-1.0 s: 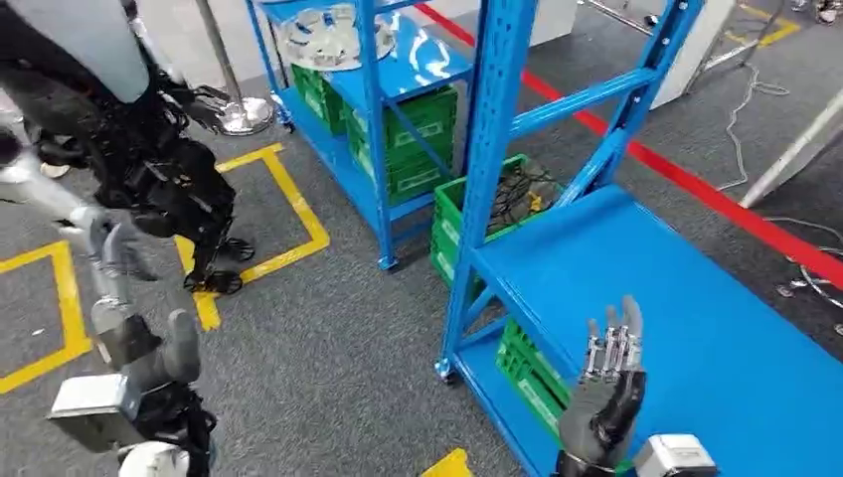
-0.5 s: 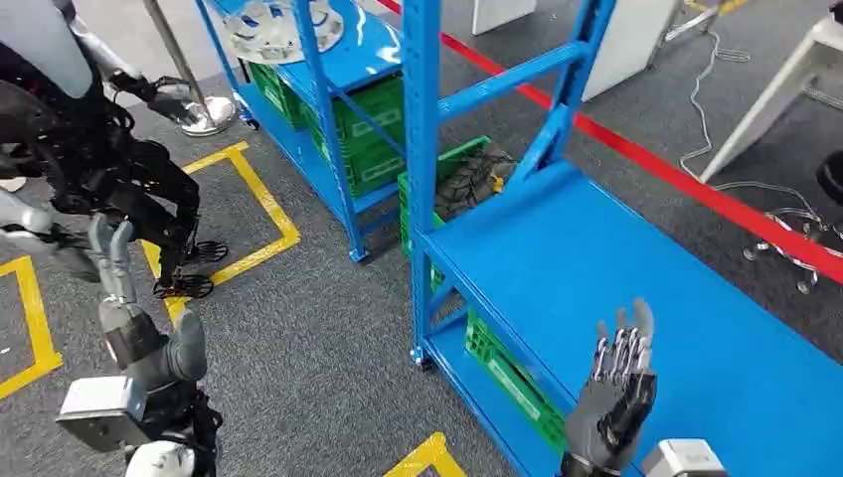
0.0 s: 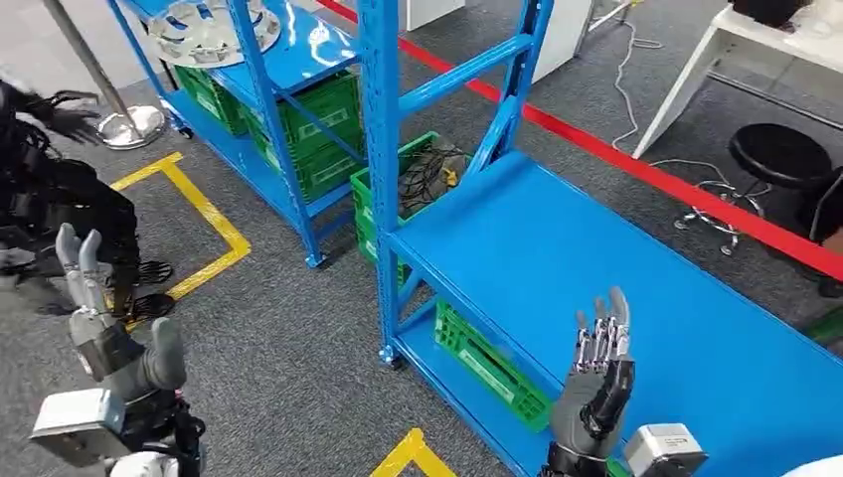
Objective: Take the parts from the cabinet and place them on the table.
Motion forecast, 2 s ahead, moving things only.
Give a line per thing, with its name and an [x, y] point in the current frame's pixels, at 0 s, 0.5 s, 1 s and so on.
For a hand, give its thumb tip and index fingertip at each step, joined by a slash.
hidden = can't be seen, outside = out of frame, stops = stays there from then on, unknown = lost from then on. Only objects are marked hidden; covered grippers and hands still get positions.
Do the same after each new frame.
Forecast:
left robot hand: [163, 321]/[95, 233] [172, 319]/[105, 230] [180, 316]/[116, 228] [187, 311]/[124, 223] [177, 318]/[112, 230]
right robot hand: [624, 362]/[616, 290] [632, 365]/[625, 294] [640, 368]/[633, 298] [648, 370]/[640, 299] [645, 369]/[638, 304]

